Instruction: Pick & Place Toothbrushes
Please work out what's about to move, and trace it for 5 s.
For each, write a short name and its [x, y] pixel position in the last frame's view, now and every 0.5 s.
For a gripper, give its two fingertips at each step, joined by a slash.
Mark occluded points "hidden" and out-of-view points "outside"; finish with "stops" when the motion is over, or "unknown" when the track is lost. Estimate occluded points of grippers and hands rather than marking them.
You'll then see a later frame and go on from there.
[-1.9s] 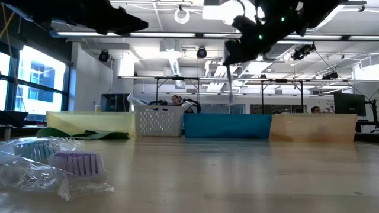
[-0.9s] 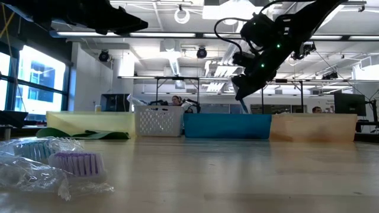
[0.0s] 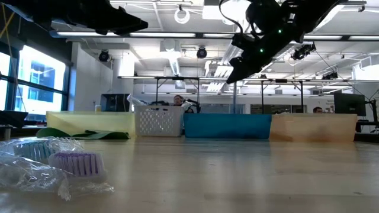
wrapped blue toothbrush: [235, 101] [265, 113] [265, 113] [265, 113] [262, 114] [258, 115] [258, 115] [257, 115] [255, 115] hidden hidden
robot's left gripper: [148, 25]/[141, 22] [148, 25]/[141, 21] [148, 27]/[140, 23] [148, 27]/[140, 24] [147, 28]/[140, 25] [146, 33]/[138, 30] stops
robot's right gripper: [228, 82]/[233, 79] [228, 77]/[234, 74] [258, 77]/[260, 77] [283, 101]/[283, 101] [278, 117]/[278, 117] [257, 109]/[257, 109] [264, 93]/[264, 93] [281, 107]/[281, 107] [267, 110]/[267, 110] [264, 110]/[264, 110] [257, 99]/[257, 99]

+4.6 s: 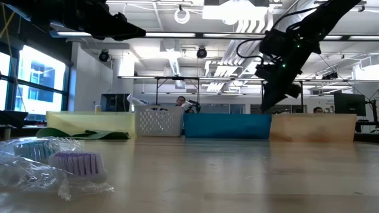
wrapped purple toothbrush: [37, 174] [37, 174] [37, 174] [37, 174] [37, 174] [37, 174] [37, 174] [37, 174] [37, 174] [37, 174] [28, 171]
robot's left gripper: [146, 33]/[138, 30] [144, 40]/[135, 38] [145, 21]/[135, 18] [148, 4]/outside outside outside outside [153, 30]/outside [133, 107]/[56, 86] [101, 173]/[14, 179] [87, 182]/[30, 188]
robot's right gripper: [263, 110]/[263, 110] [253, 92]/[253, 92] [242, 60]/[242, 60] [240, 55]/[240, 55] [240, 55]/[240, 55] [239, 58]/[239, 58] [241, 65]/[241, 65] [242, 67]/[242, 67] stops

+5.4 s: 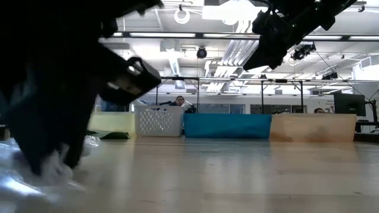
wrapped purple toothbrush: [21, 168] [95, 99] [149, 58] [168, 25] [178, 17] [179, 17] [179, 20] [179, 22] stops
robot's left gripper: [68, 164]/[61, 164] [149, 51]/[149, 51] outside outside outside outside stops
robot's right gripper: [244, 69]/[244, 69] [245, 70]/[245, 70] [254, 79]/[254, 79] [258, 82]/[258, 82] [232, 47]/[231, 48] [207, 26]/[204, 34] [190, 25]/[189, 34] [187, 14]/[185, 24] [167, 20]/[166, 29] [167, 30]/[167, 31] [167, 31]/[167, 32]

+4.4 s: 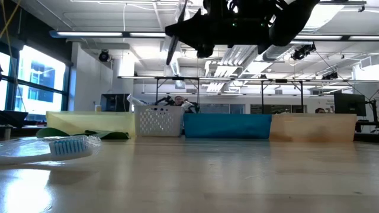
wrapped purple toothbrush: [179, 23] [179, 24] [179, 24] [179, 24] [196, 25] [226, 27] [259, 58] hidden hidden hidden hidden
robot's right gripper: [167, 29]/[167, 30] [167, 31]/[167, 32] [167, 32]/[167, 32] [167, 30]/[167, 30] [169, 40]/[169, 40] [212, 40]/[212, 40] [256, 69]/[257, 69] [285, 100]/[285, 100] [287, 112]/[288, 112] [286, 113]/[293, 114] [263, 73]/[266, 79]

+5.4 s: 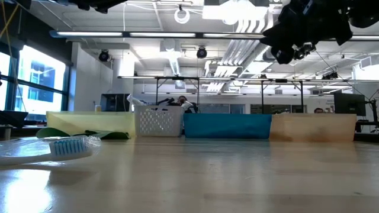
wrapped teal-bristled toothbrush: [31, 153] [31, 153] [31, 153] [31, 153] [31, 153] [31, 153] [31, 153] [31, 153] [32, 153] [32, 147] [85, 84]
robot's left gripper: outside outside outside outside [126, 20]/[113, 10] [90, 96]/[71, 88] [91, 118]/[74, 111] [81, 149]/[61, 146] [77, 161]/[58, 160] [75, 154]/[74, 154] [130, 71]/[130, 70]
robot's right gripper: [263, 34]/[260, 40] [255, 40]/[255, 41] [255, 41]/[255, 41] [256, 41]/[256, 41] [259, 42]/[259, 42] [260, 53]/[260, 53] stops

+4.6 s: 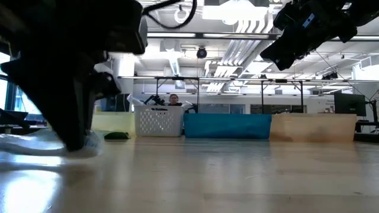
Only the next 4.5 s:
wrapped teal-bristled toothbrush: [33, 144] [98, 69] [168, 10] [179, 4] stops
robot's left gripper: [78, 148]/[78, 148] [145, 51]/[145, 51] outside outside outside outside outside outside outside outside
robot's right gripper: [261, 55]/[261, 55] [261, 55]/[261, 55] [254, 44]/[254, 44] [244, 0]/[240, 6] outside/[214, 6] outside/[189, 0] outside outside stops

